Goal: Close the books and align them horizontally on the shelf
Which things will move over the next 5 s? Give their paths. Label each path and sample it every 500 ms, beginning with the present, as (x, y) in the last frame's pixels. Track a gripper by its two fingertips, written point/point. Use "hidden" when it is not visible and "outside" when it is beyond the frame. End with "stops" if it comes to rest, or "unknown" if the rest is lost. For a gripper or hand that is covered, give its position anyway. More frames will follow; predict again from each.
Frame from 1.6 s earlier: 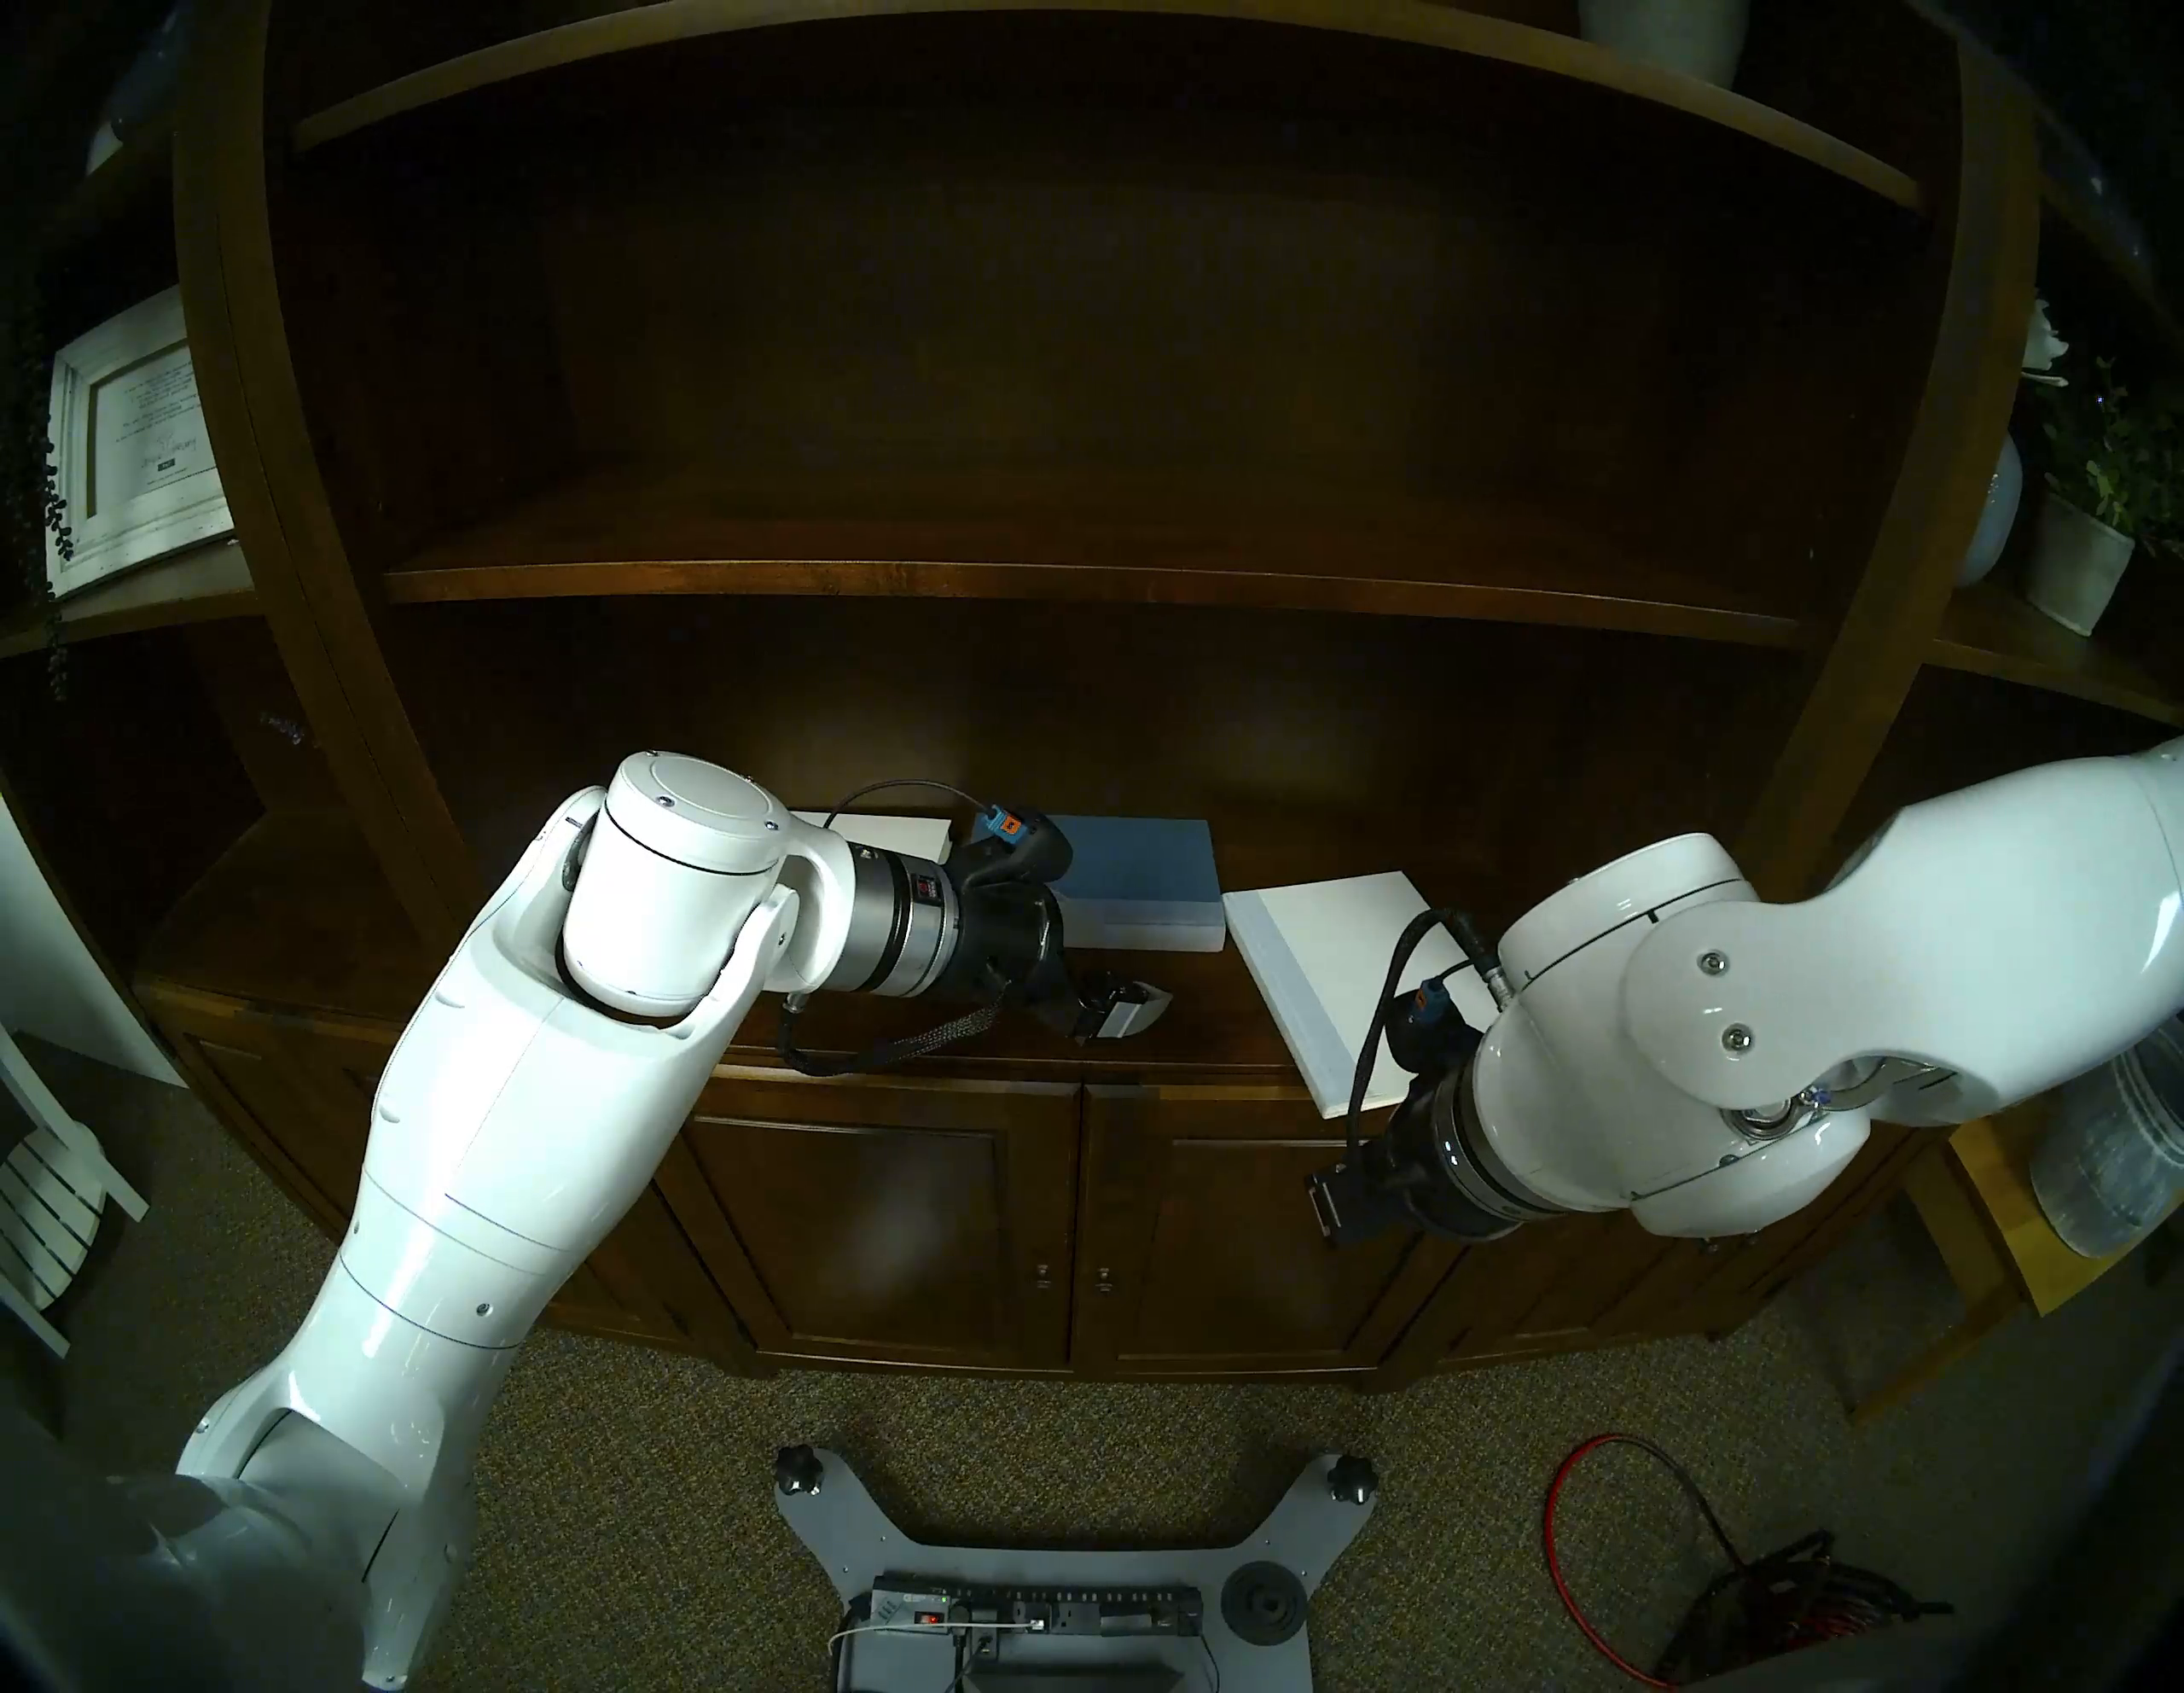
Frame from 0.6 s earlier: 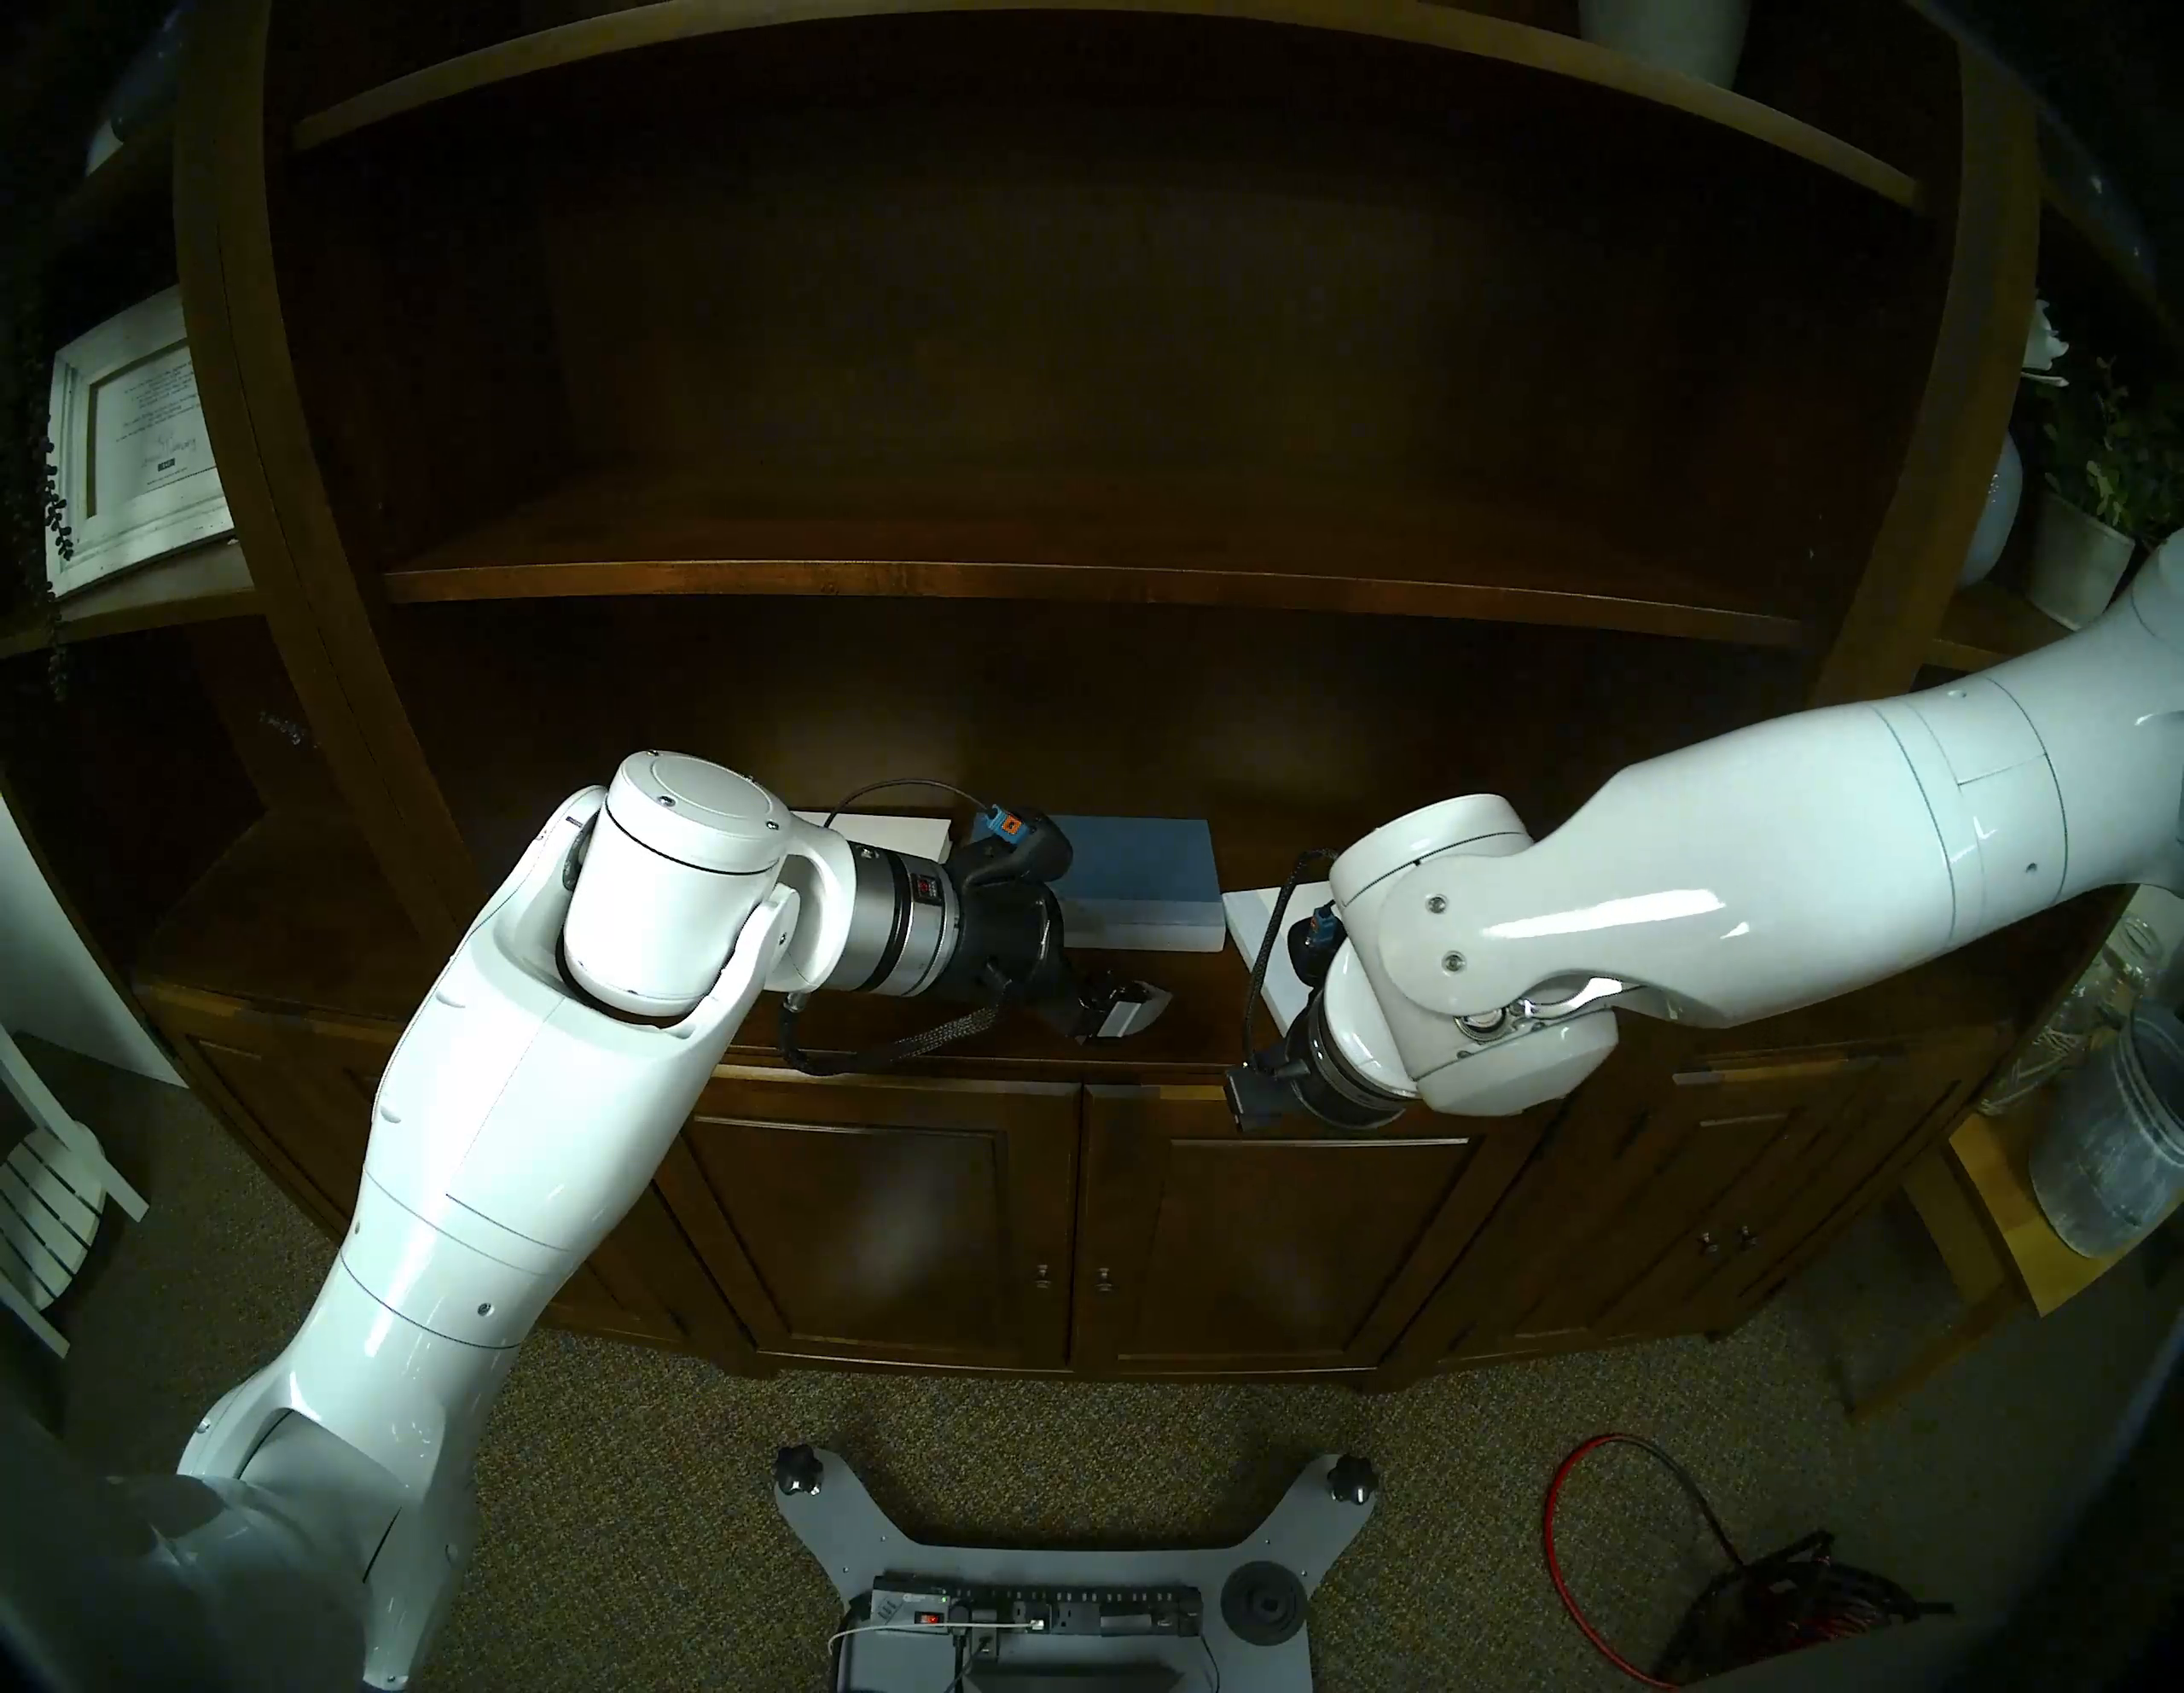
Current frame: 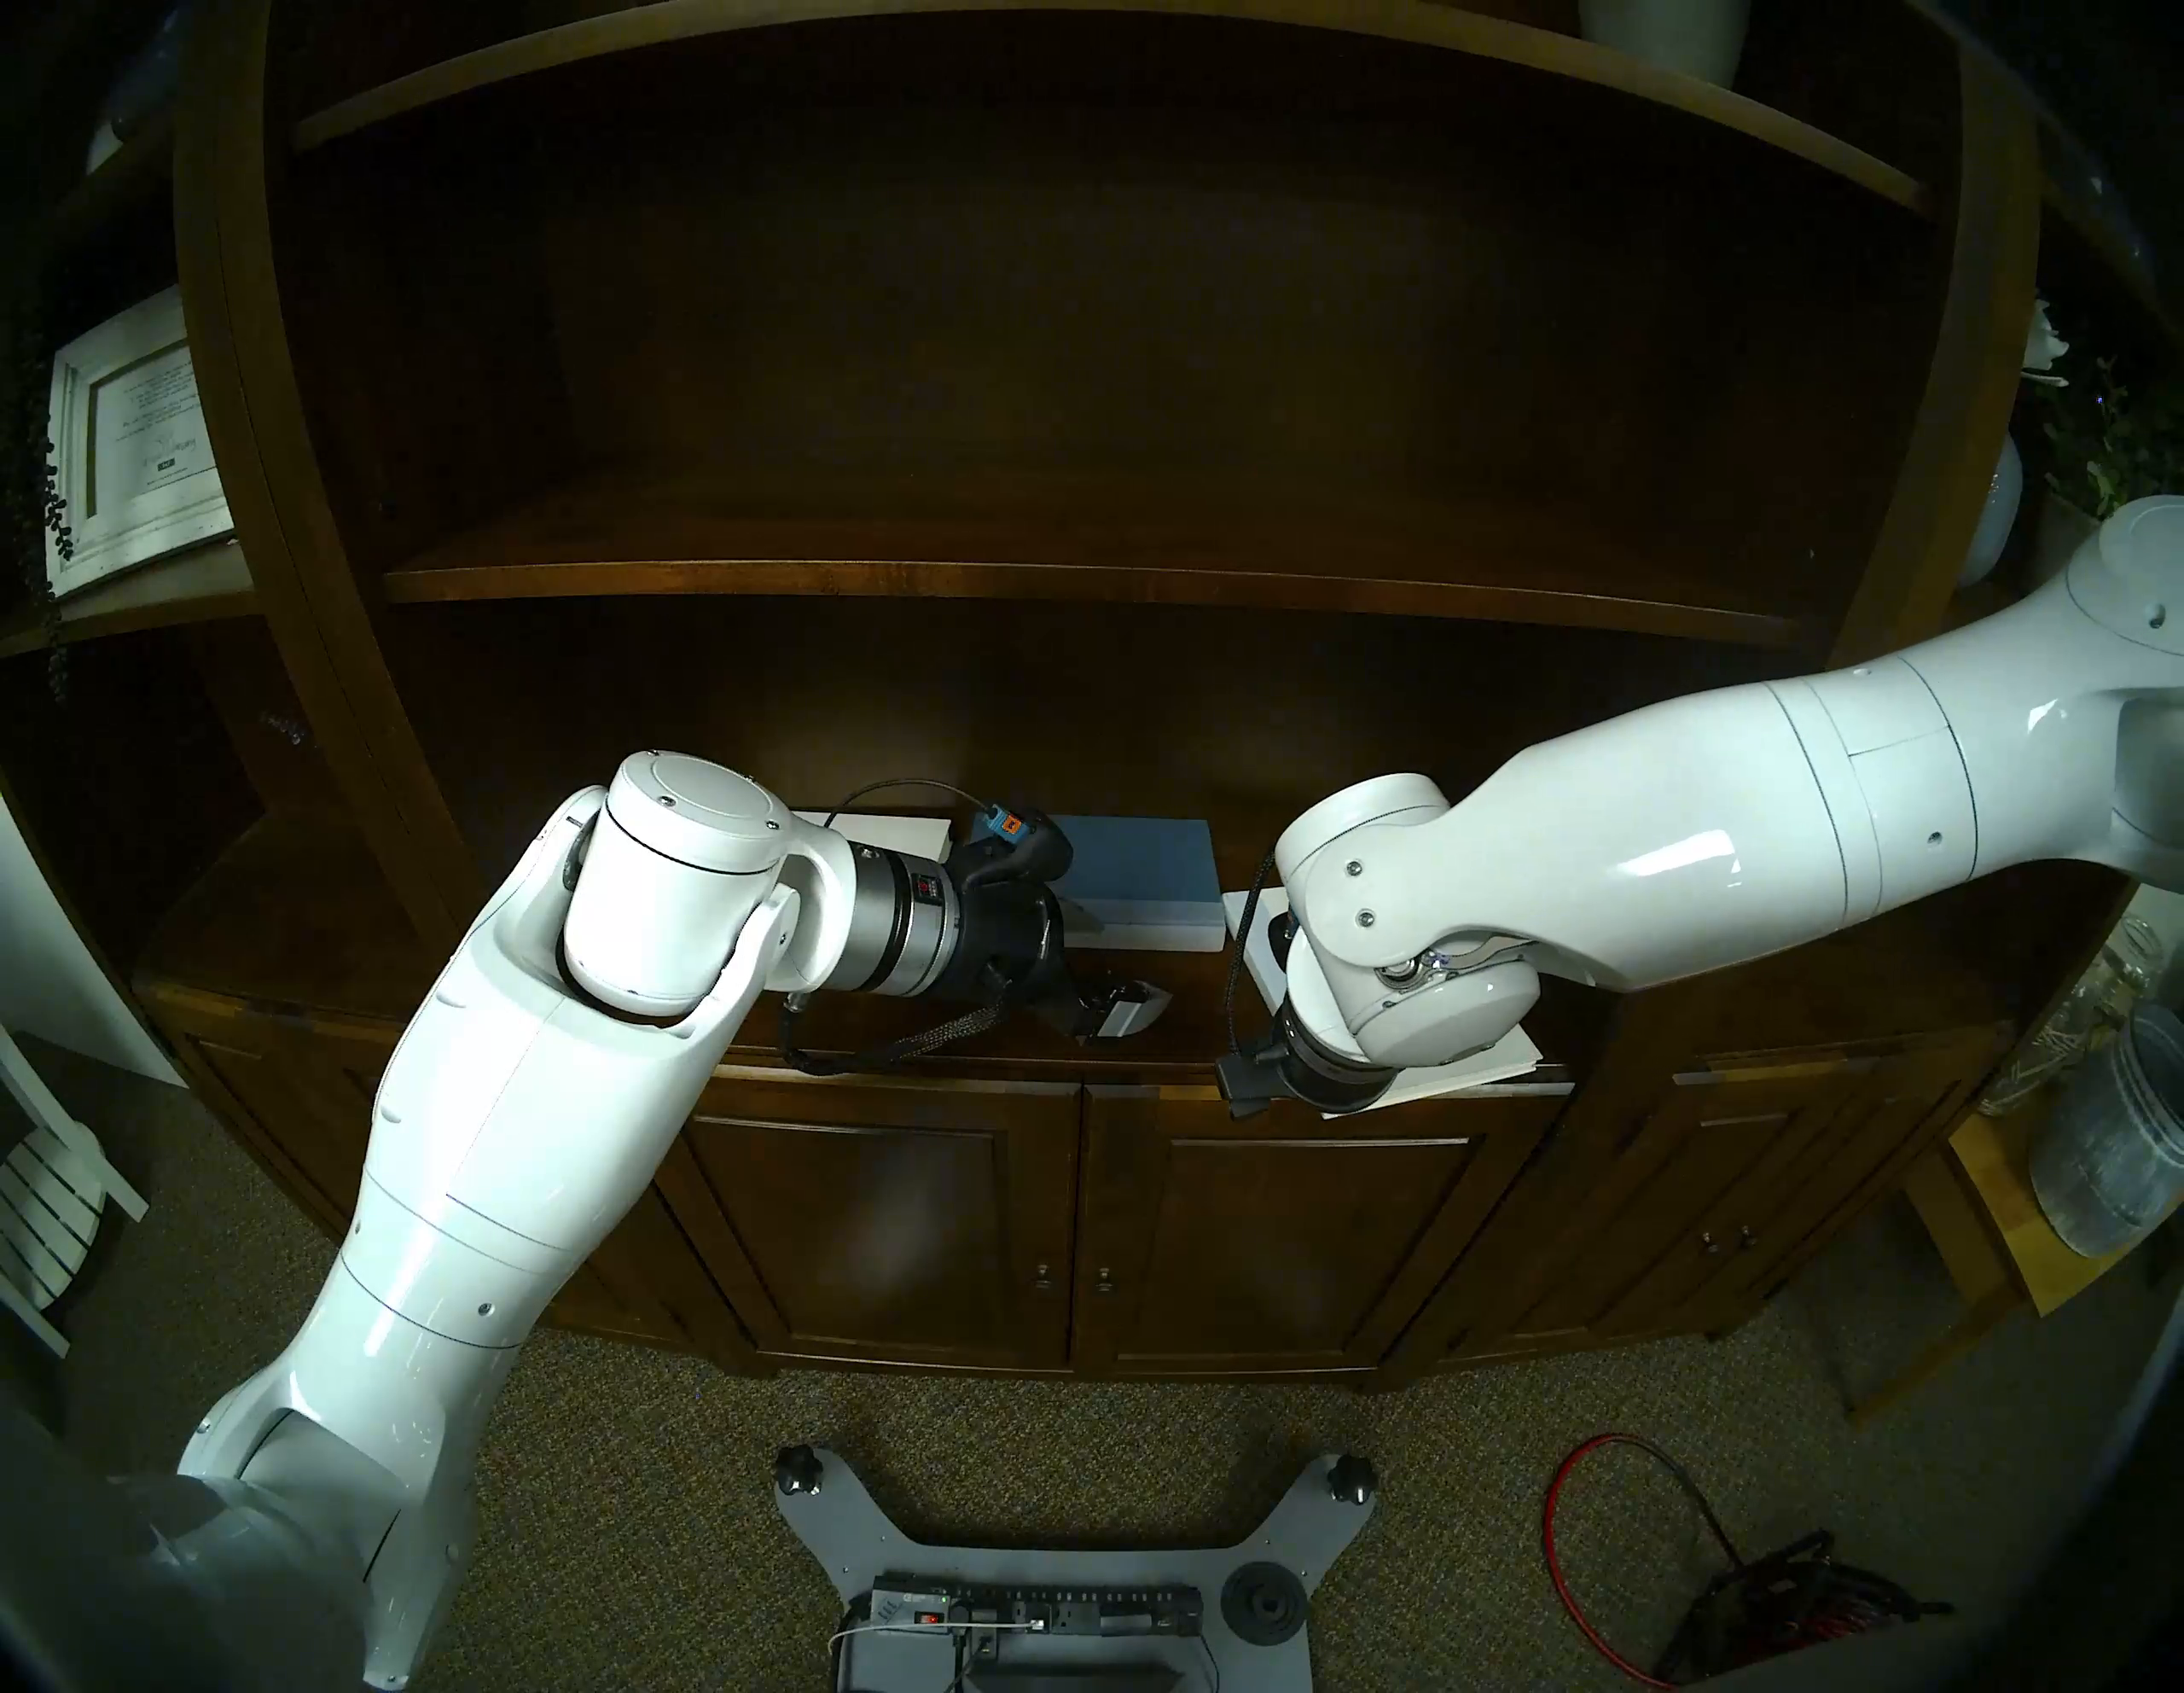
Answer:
robot's right gripper: (1368, 1062)/(1260, 1094) (1382, 1061)/(1277, 1095) (1401, 1052)/(1297, 1087) (1444, 1053)/(1341, 1092) (1496, 1041)/(1394, 1082) (1532, 1012)/(1432, 1053) (1490, 1051)/(1381, 1092) (1473, 1026)/(1362, 1062) (1453, 997)/(1349, 1028) stops

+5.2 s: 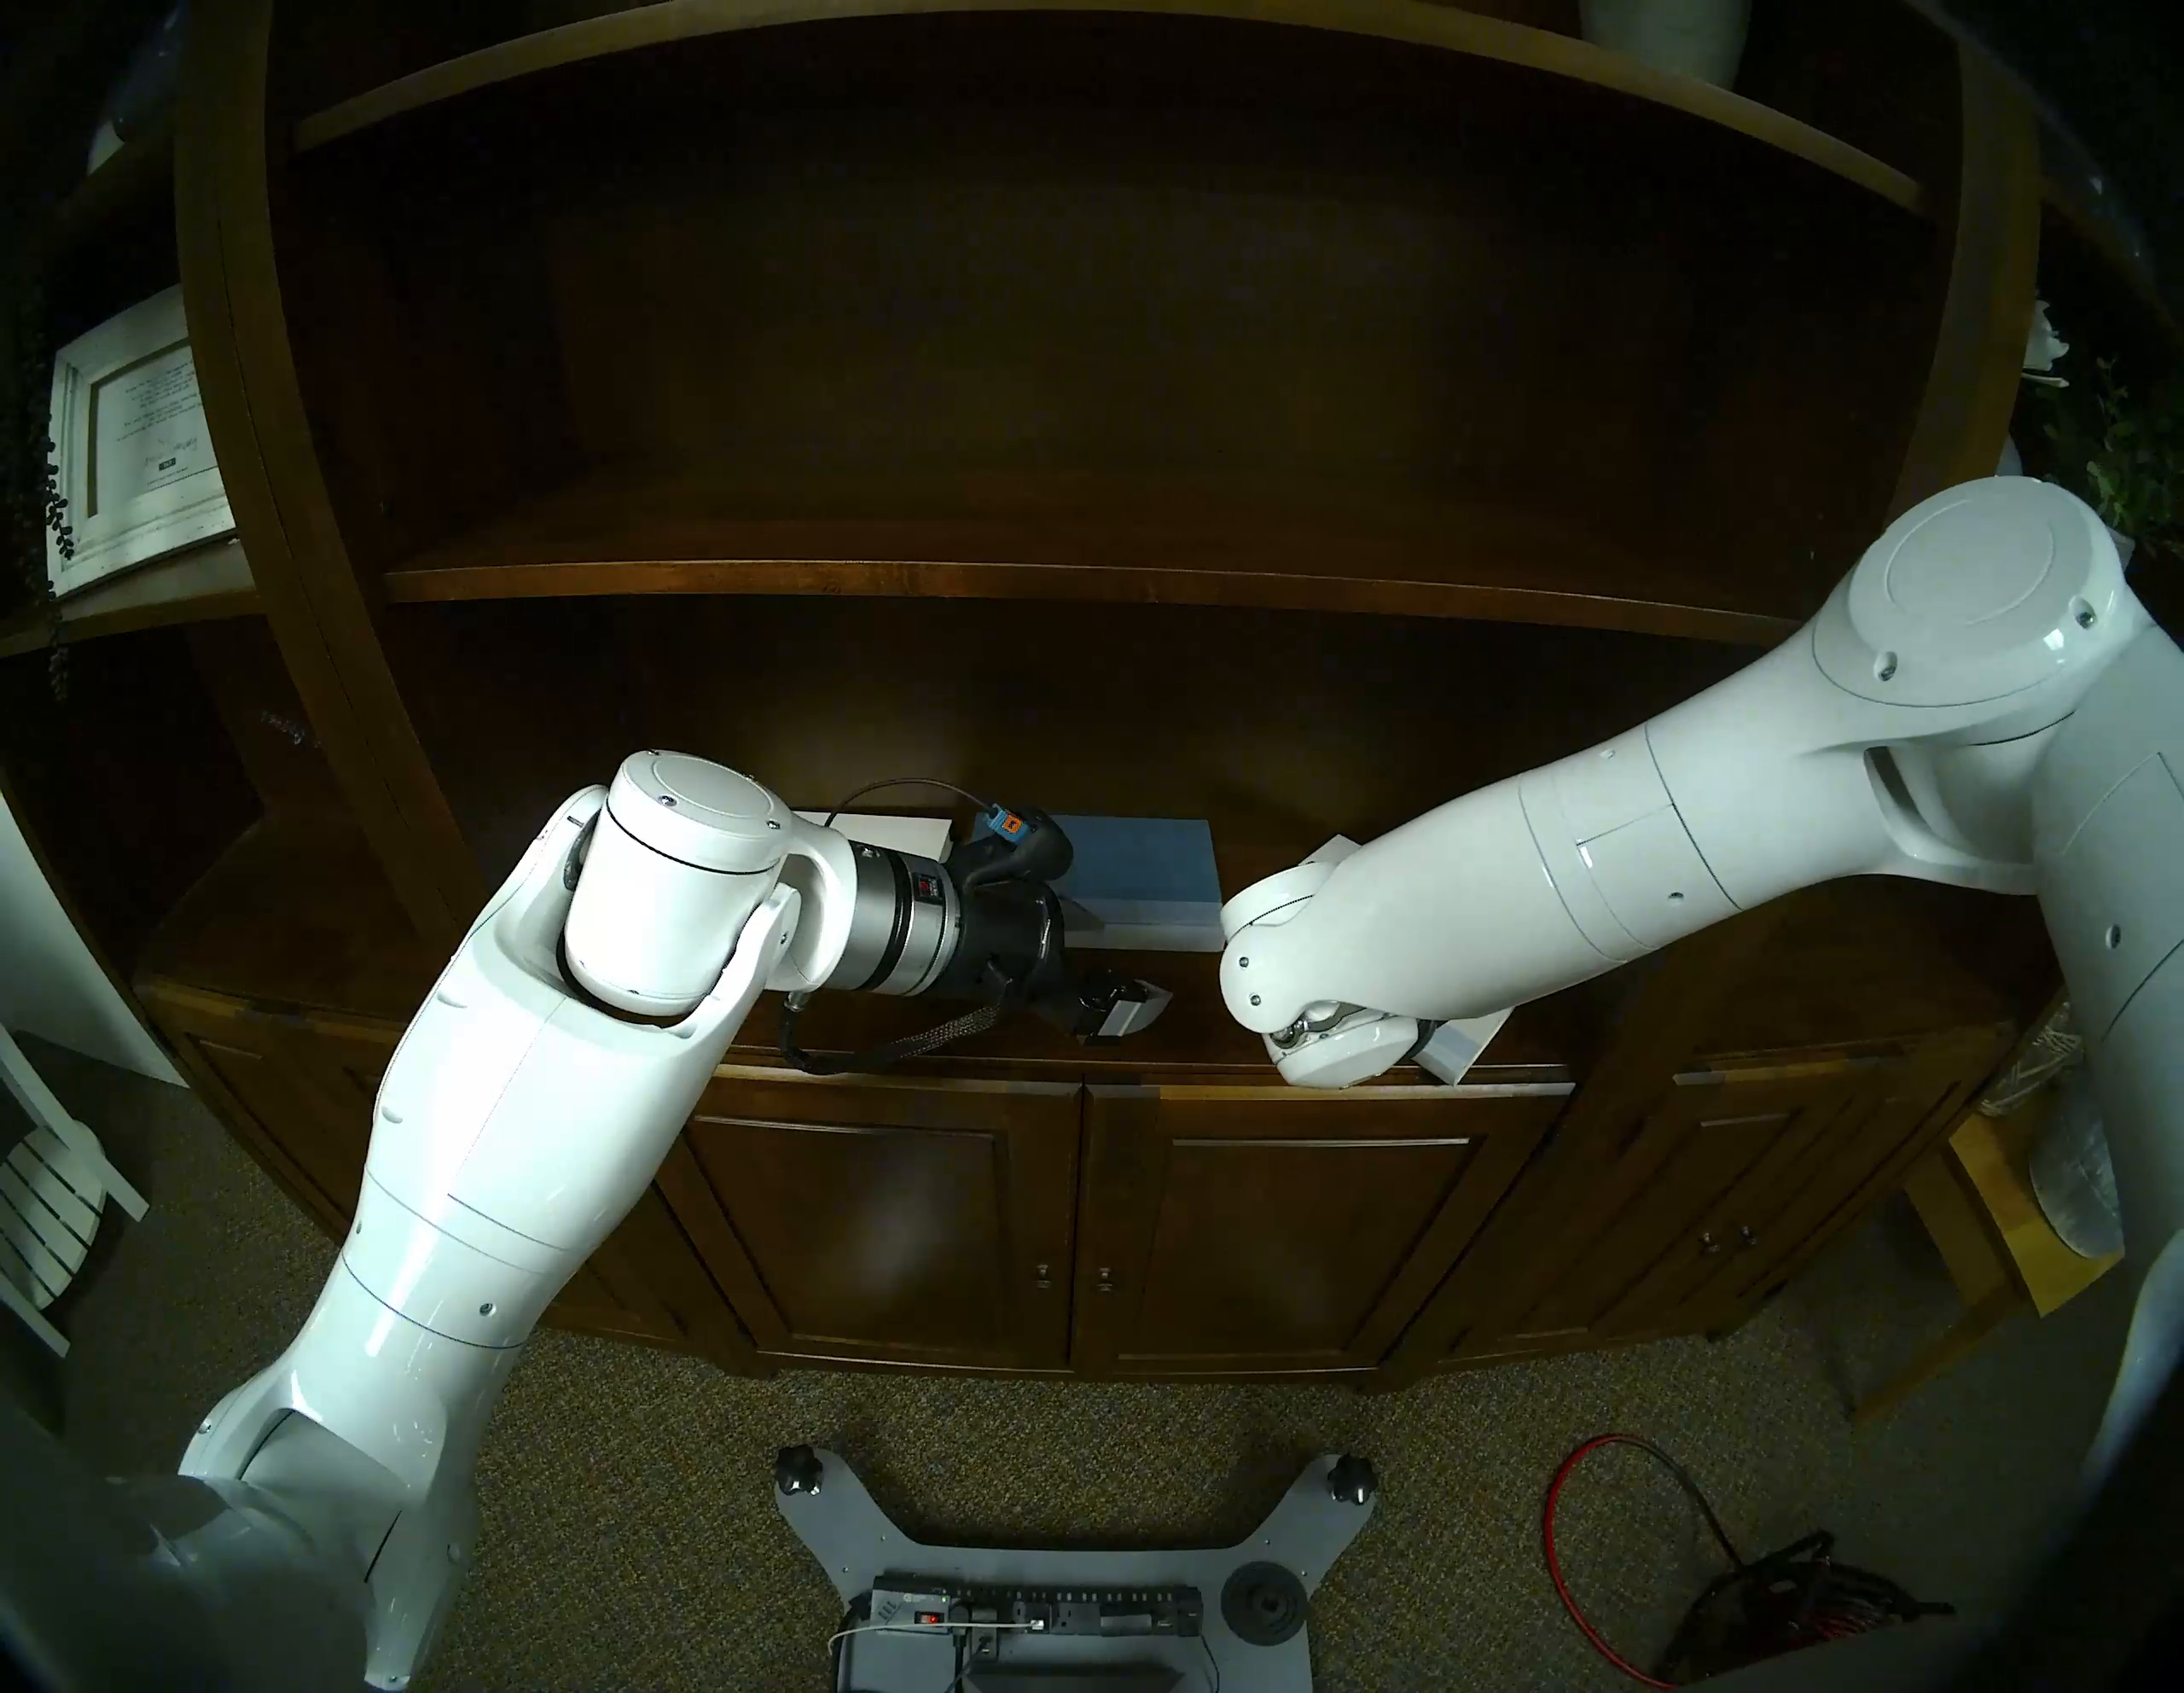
robot's right gripper: (1439, 1000)/(1345, 1035) (1449, 996)/(1355, 1034) (1595, 1031)/(1498, 1073) (1628, 1027)/(1523, 1066) (1527, 1073)/(1406, 1101) (1469, 1079)/(1344, 1079) (1436, 1024)/(1322, 1006) (1411, 1009)/(1306, 988) (1400, 1016)/(1302, 995) (1405, 1001)/(1308, 985) (1443, 991)/(1344, 985)

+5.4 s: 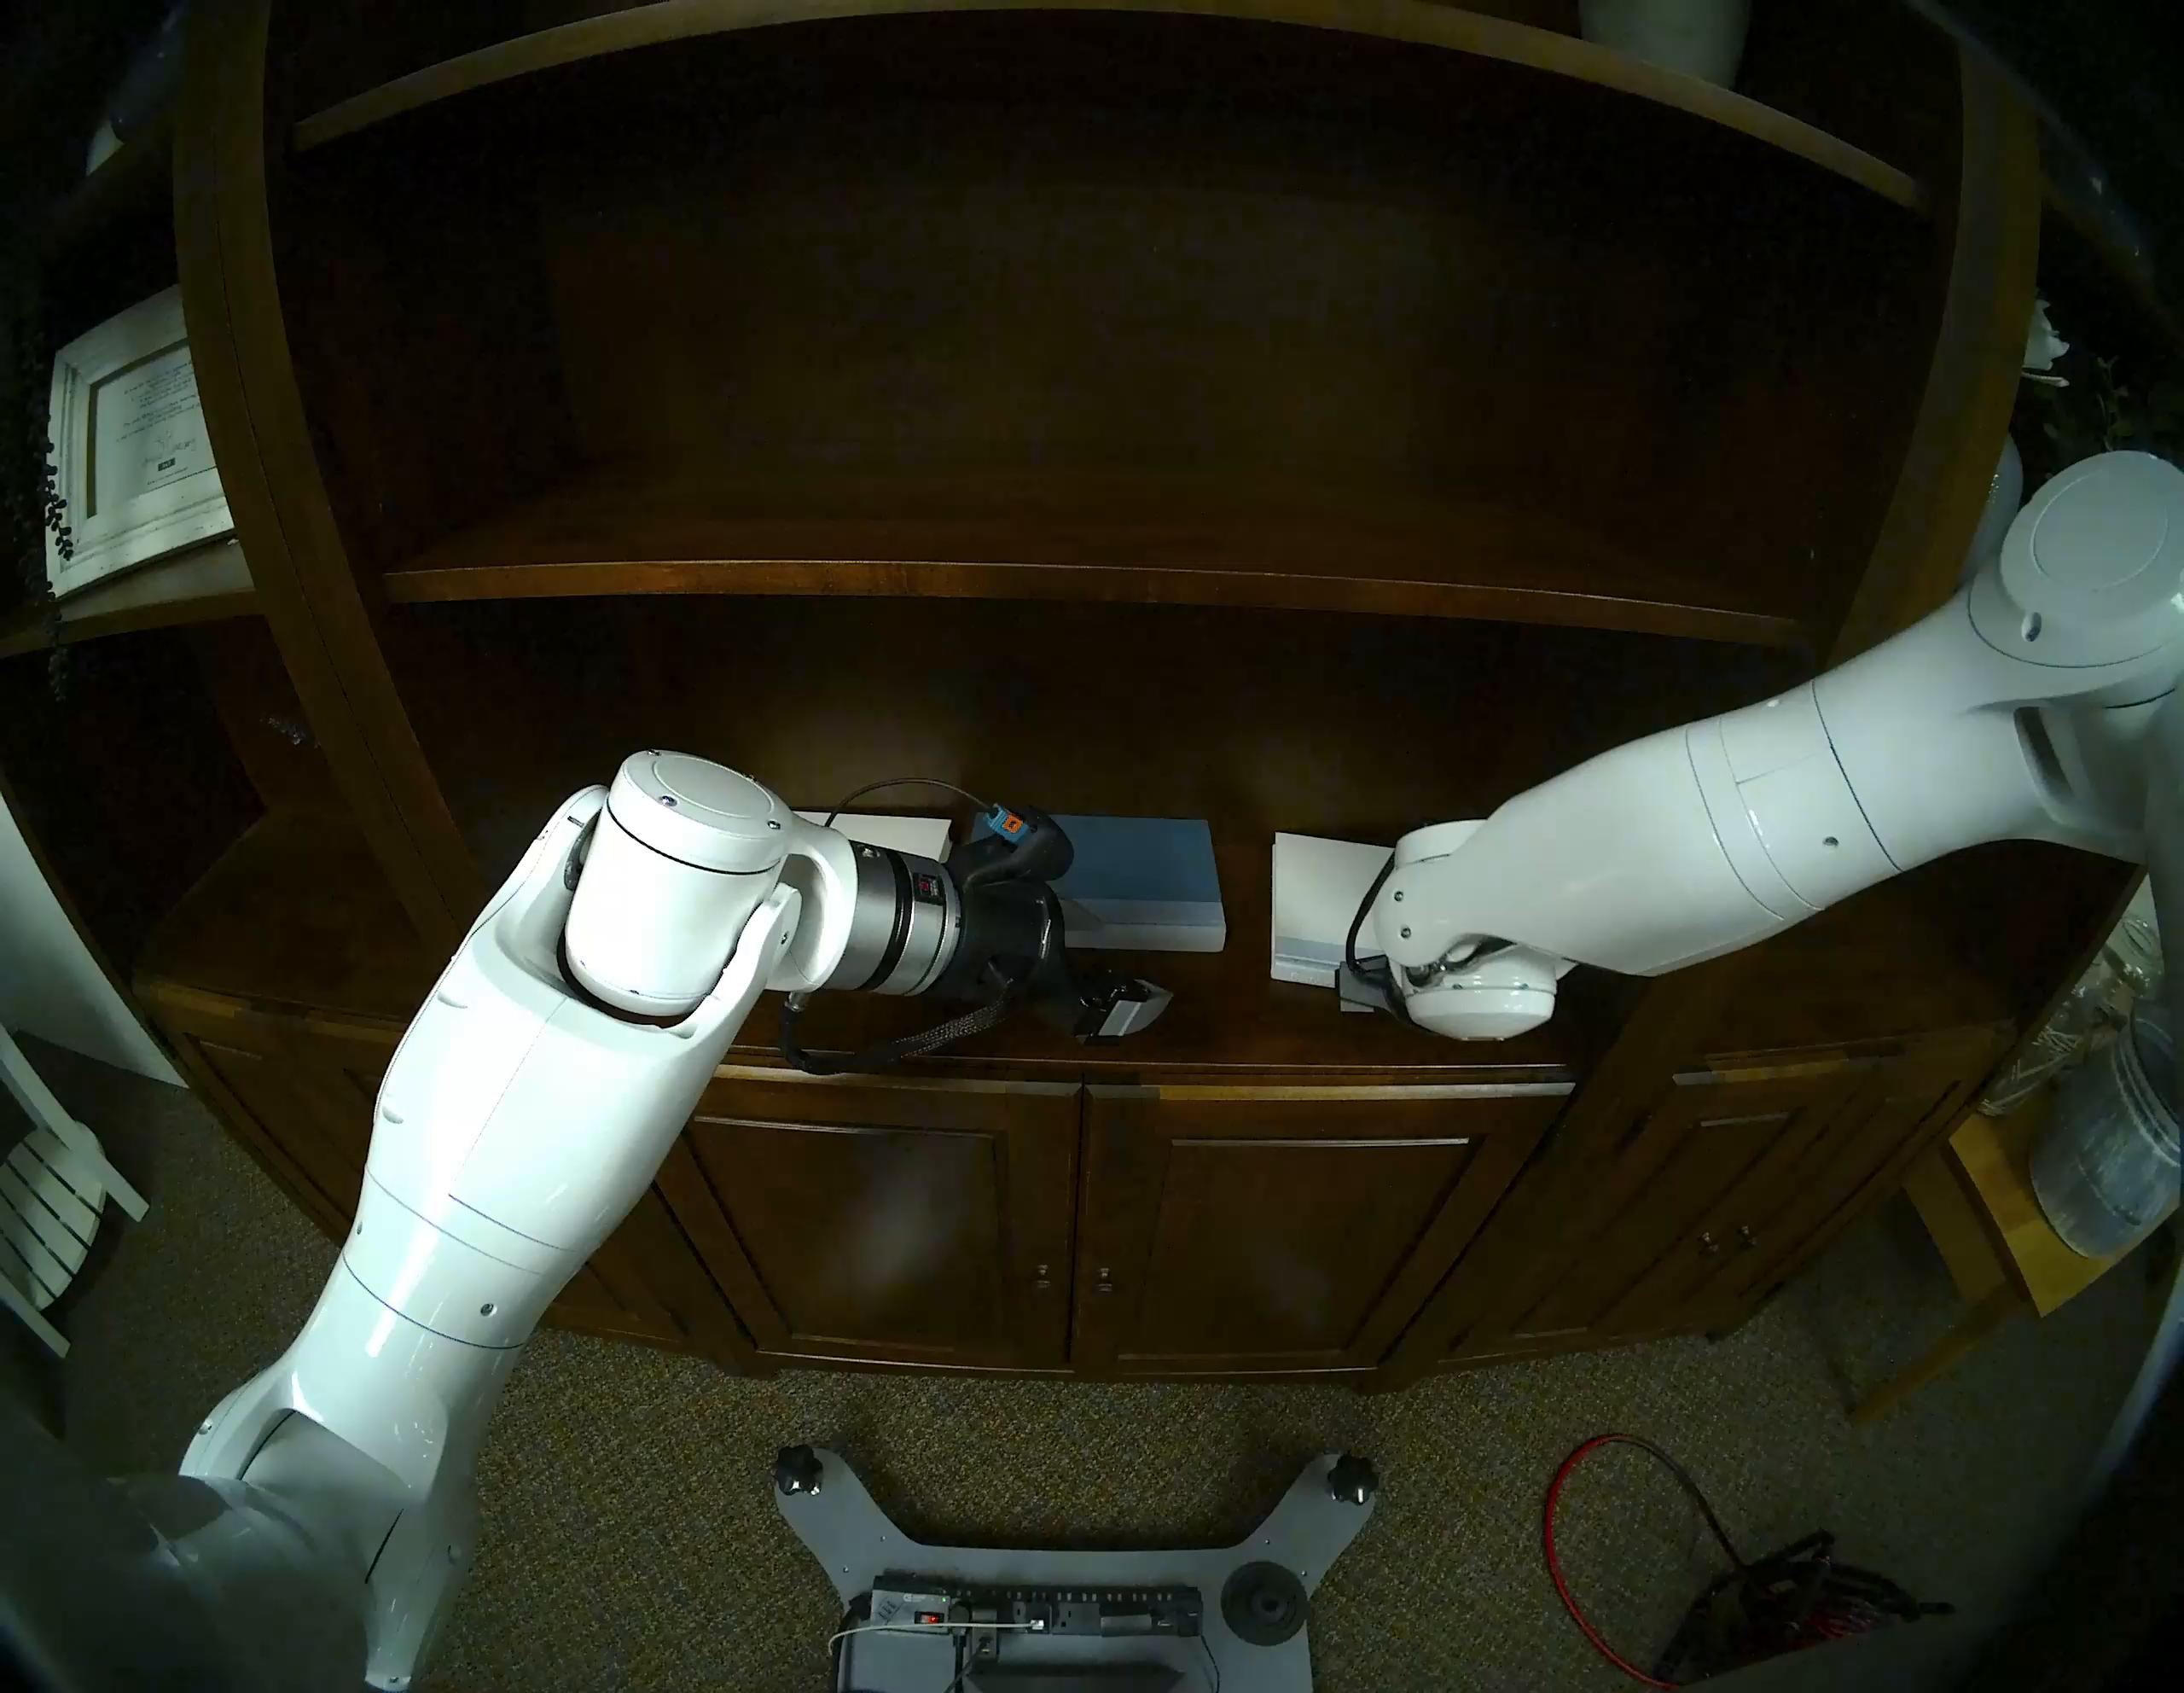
robot's right gripper: (1481, 1001)/(1380, 1000) (1482, 992)/(1382, 993) (1460, 961)/(1364, 962) (1474, 988)/(1375, 988) (1471, 1005)/(1371, 1005) (1453, 1003)/(1356, 1003) (1450, 988)/(1356, 991) (1493, 1009)/(1395, 1011) (1464, 1101)/(1358, 1105) (1427, 1202)/(1313, 1215) (1510, 1151)/(1387, 1160)

